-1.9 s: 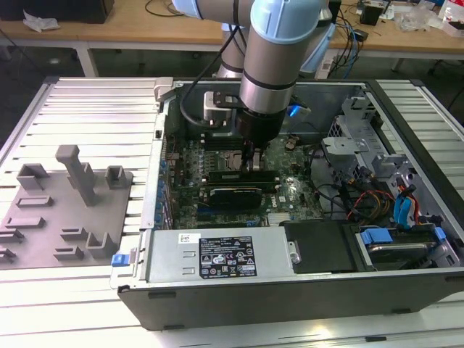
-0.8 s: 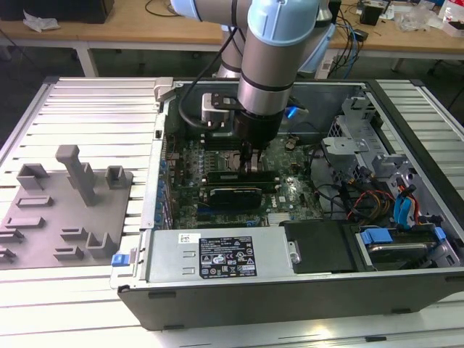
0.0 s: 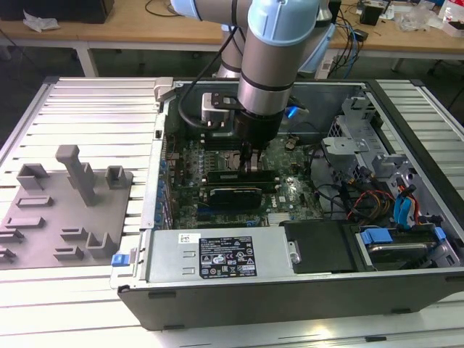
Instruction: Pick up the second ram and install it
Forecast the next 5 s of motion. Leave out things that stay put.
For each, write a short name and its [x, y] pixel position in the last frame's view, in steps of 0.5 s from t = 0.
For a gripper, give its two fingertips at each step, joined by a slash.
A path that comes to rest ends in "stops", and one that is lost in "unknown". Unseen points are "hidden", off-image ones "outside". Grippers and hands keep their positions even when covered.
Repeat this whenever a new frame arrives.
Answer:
gripper: [242, 183]/[242, 185] [242, 184]/[242, 185] [242, 184]/[242, 186] [241, 185]/[242, 186] [241, 185]/[241, 187] [241, 184]/[241, 186] [241, 185]/[241, 187] [241, 186]/[241, 188] [241, 186]/[241, 188] [242, 179]/[242, 184] [243, 173]/[243, 173]

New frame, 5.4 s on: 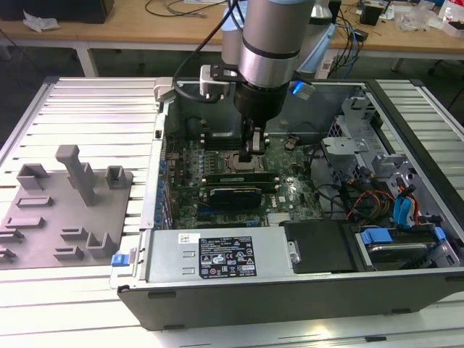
gripper: [243, 168]/[243, 168] [243, 168]/[243, 168] [262, 171]/[262, 171] [275, 176]/[275, 176] [273, 179]/[273, 179] [272, 181]/[272, 182] [267, 179]/[267, 179] [240, 180]/[240, 180] [226, 182]/[226, 182] [226, 182]/[226, 182] [233, 177]/[233, 177]

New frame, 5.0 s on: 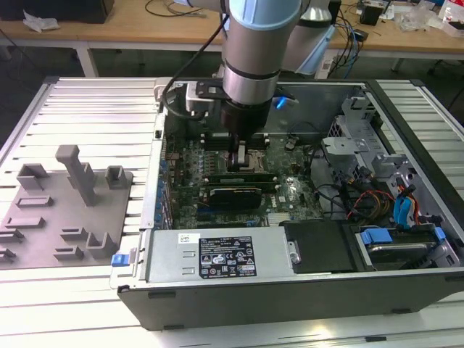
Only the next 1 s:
gripper: [233, 177]/[233, 177] [241, 174]/[241, 174] [243, 163]/[243, 163]

